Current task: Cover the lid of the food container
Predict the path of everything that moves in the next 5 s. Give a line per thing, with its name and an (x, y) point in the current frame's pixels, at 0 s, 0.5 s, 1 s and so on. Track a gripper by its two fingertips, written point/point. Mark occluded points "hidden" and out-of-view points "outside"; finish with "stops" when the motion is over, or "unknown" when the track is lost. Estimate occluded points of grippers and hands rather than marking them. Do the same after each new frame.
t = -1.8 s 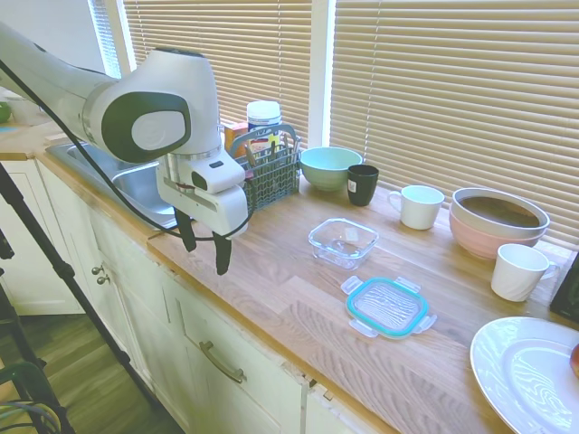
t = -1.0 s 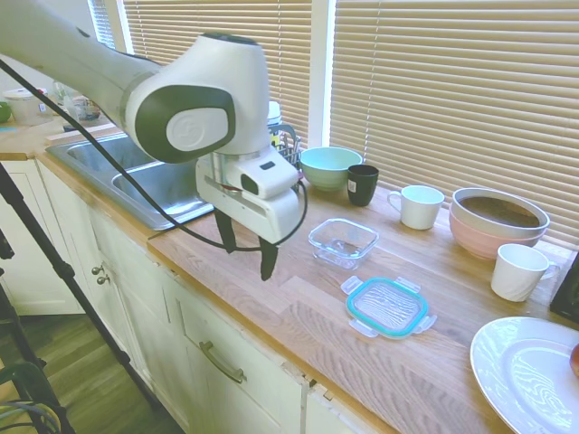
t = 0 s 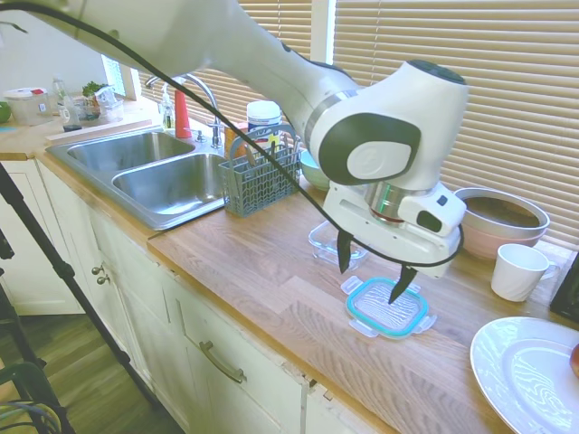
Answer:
clear lid with teal rim: (387, 307) (387, 307) (386, 306) (384, 305) (380, 303) (375, 301) (370, 298) (364, 296) (359, 294) (353, 285) (348, 270)
gripper: (392, 294)/(352, 269) (437, 312)/(393, 288) (437, 321)/(395, 294) (426, 315)/(387, 287) (421, 318)/(384, 288) (416, 319)/(380, 289) (410, 319)/(381, 293) (400, 316)/(385, 302) (392, 309)/(391, 309) (384, 287)/(384, 287) (375, 255)/(375, 255)

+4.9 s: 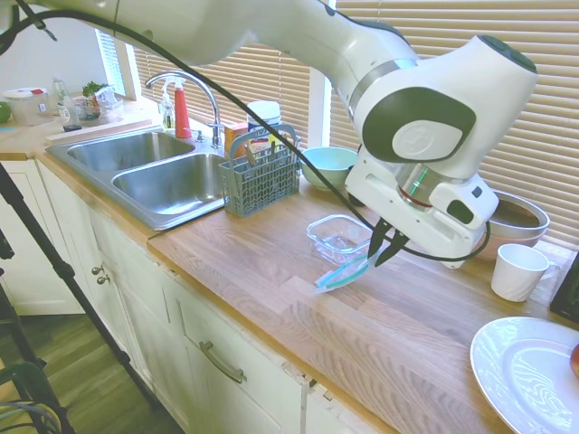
clear lid with teal rim: (347, 271) (354, 262) (358, 249) (362, 234) (366, 218) (361, 212) (352, 214) (348, 214) (344, 214) (341, 214) (339, 217)
gripper: (376, 257)/(376, 257) (374, 239)/(373, 239) (369, 215)/(369, 215) (379, 197)/(379, 197) (377, 183)/(377, 183) (366, 172)/(366, 172) (349, 176)/(349, 176) (336, 173)/(336, 173) (332, 177)/(332, 177) (330, 181)/(330, 181) (322, 188)/(322, 188)

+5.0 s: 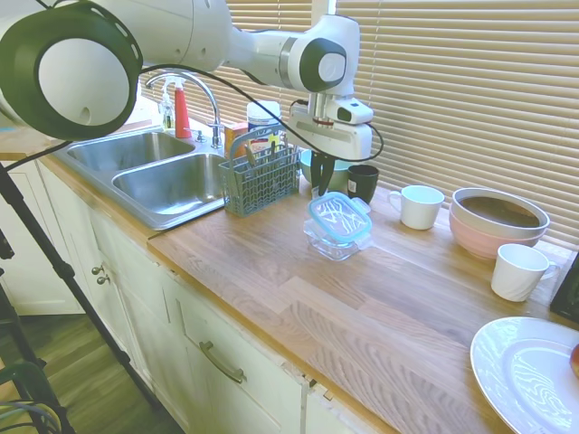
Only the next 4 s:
clear lid with teal rim: (339, 217) (340, 220) (341, 224) (342, 226) (344, 226) (349, 227) (352, 229) stops
glass food container: (337, 236) (338, 237) (340, 238) (342, 237) (343, 237) (348, 238) stops
gripper: (322, 188)/(322, 188) (322, 194)/(322, 194) (322, 199)/(322, 199) (322, 203)/(322, 203) (324, 203)/(324, 203) (330, 206)/(330, 206) (332, 207)/(331, 207) (342, 188)/(330, 184) (332, 173)/(307, 163)

